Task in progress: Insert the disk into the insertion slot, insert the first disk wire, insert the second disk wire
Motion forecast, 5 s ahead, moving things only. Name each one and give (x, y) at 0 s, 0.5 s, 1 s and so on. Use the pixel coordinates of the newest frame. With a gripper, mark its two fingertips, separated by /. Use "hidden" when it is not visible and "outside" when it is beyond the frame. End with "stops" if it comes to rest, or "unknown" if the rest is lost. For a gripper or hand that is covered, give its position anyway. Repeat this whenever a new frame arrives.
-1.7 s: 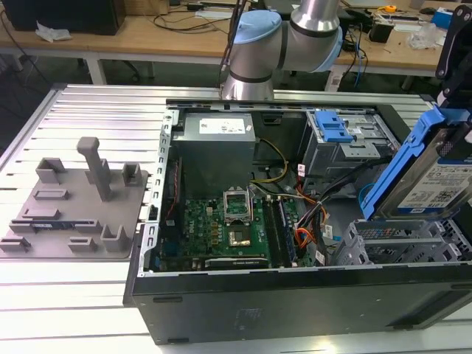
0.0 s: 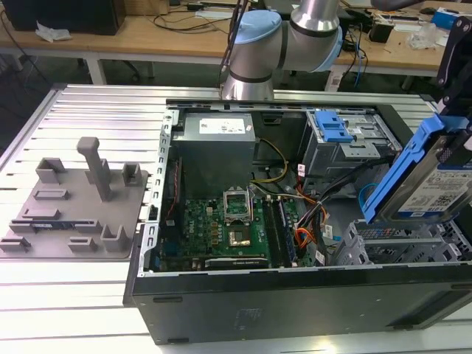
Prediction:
hard drive in blue caddy: (439, 174) (437, 177) (436, 179) (434, 182) (432, 186) (429, 190) (427, 193) (423, 199) (410, 216) (386, 247) (379, 255)
gripper: (437, 140)/(452, 160) (435, 143)/(450, 162) (433, 146)/(447, 166) (431, 149)/(445, 169) (429, 152)/(443, 172) (428, 156)/(441, 176) (426, 160)/(439, 180) (422, 166)/(435, 186) (417, 174)/(429, 193) (412, 181)/(424, 201) (407, 177)/(428, 210)

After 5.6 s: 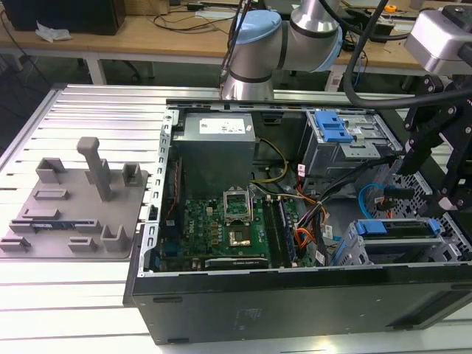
gripper: (407, 174)/(430, 212) (407, 174)/(430, 213) (407, 175)/(430, 213) (406, 173)/(429, 211) (407, 178)/(436, 212) (409, 182)/(435, 215) (405, 177)/(429, 207) (397, 161)/(419, 187) (409, 164)/(433, 188) (422, 168)/(449, 191) (421, 168)/(445, 191)

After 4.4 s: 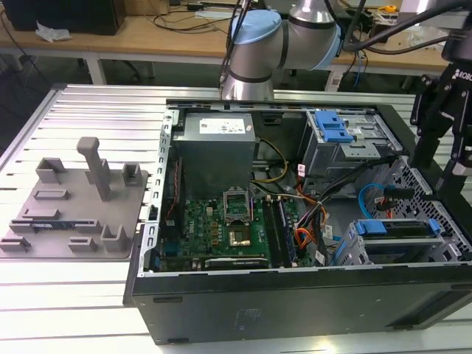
gripper: (421, 168)/(448, 191) (421, 169)/(446, 192) (419, 161)/(442, 181) (412, 162)/(433, 182) (413, 169)/(434, 189) (407, 174)/(426, 194) (404, 177)/(417, 192) (401, 180)/(415, 194) (400, 182)/(413, 196) stops

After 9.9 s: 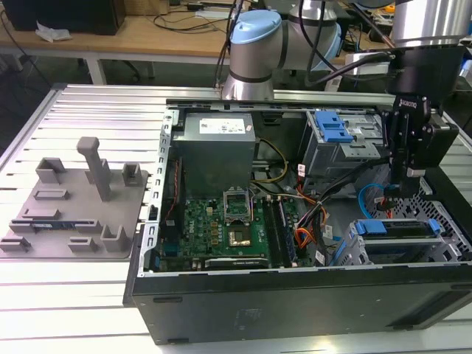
gripper: (399, 184)/(409, 192) (399, 184)/(409, 192) (398, 184)/(409, 192) (398, 183)/(409, 191) (395, 181)/(405, 190) (396, 180)/(406, 189) (396, 179)/(406, 189) (395, 179)/(405, 189) stops

